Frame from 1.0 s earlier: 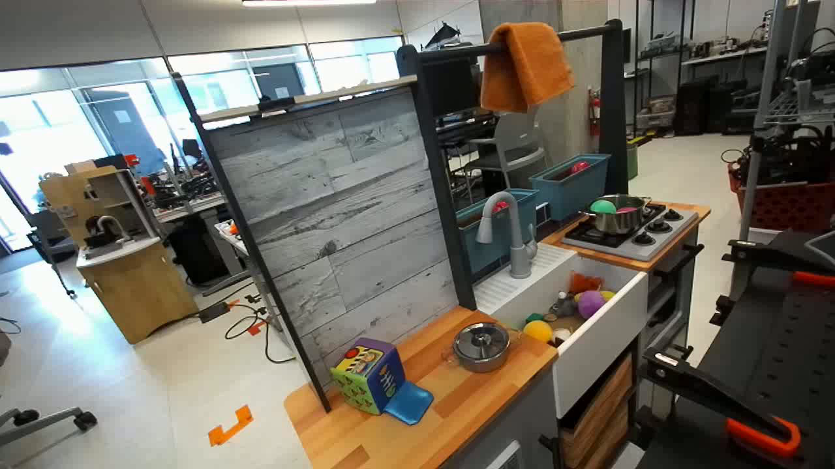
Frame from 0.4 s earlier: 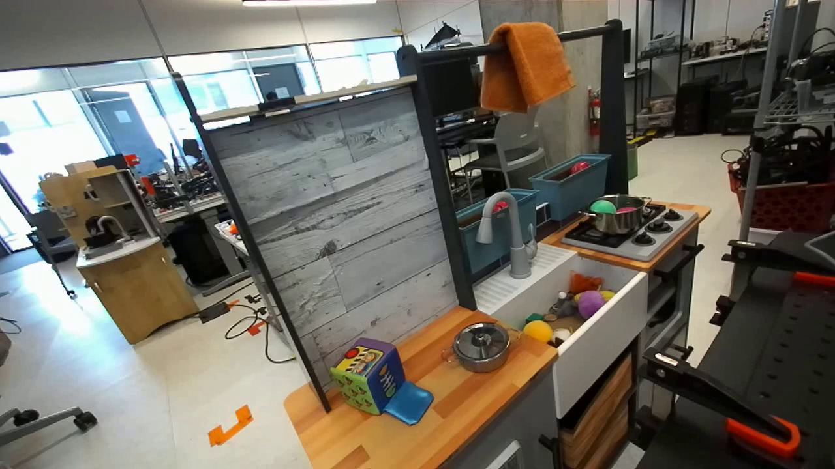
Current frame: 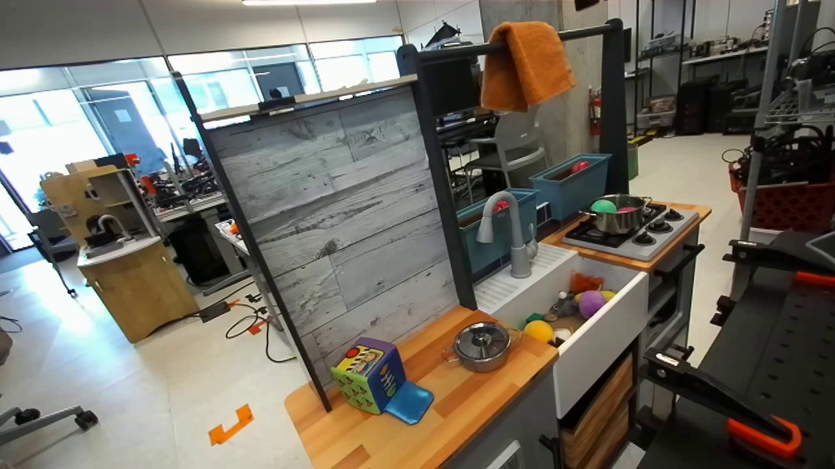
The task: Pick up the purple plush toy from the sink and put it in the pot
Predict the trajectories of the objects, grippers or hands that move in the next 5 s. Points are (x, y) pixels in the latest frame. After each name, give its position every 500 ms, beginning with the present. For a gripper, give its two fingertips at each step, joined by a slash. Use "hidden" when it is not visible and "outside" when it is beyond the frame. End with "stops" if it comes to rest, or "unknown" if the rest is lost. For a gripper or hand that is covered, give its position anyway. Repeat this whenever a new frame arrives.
gripper: outside/(589, 10) (614, 74)/(596, 85) (597, 166)/(579, 178) (585, 215)/(559, 226) (577, 236)/(548, 248) (593, 254)/(561, 266) (623, 273)/(590, 287) (629, 283)/(595, 296) (606, 290)/(572, 303) (598, 291)/(565, 305) (610, 284)/(577, 300)

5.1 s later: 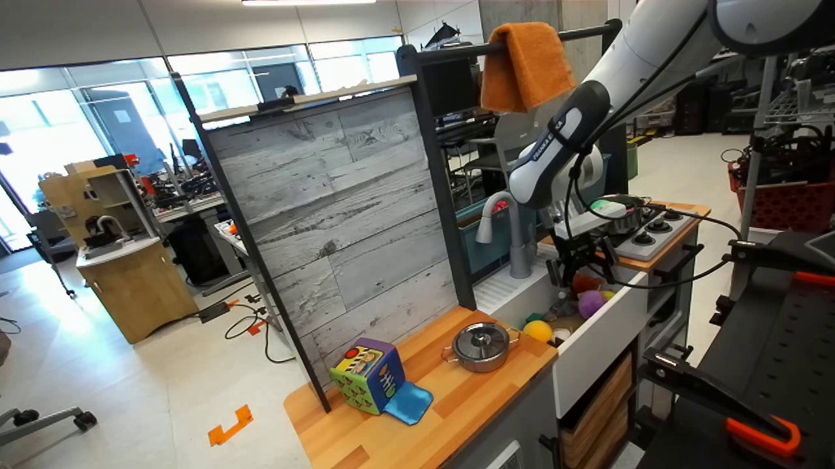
purple plush toy: (591, 305) (591, 305) (593, 305) (595, 305) (590, 297) (600, 274) (613, 250) (621, 234) (629, 220) (634, 188) (638, 174)
gripper: (612, 284)/(578, 300) (612, 289)/(577, 306) (615, 288)/(578, 304) (610, 293)/(584, 304) (598, 291)/(591, 294) (578, 248)/(573, 250) (616, 240)/(611, 243) (612, 217)/(607, 219) (630, 212)/(625, 215) (634, 176)/(629, 178) (644, 168)/(639, 171)

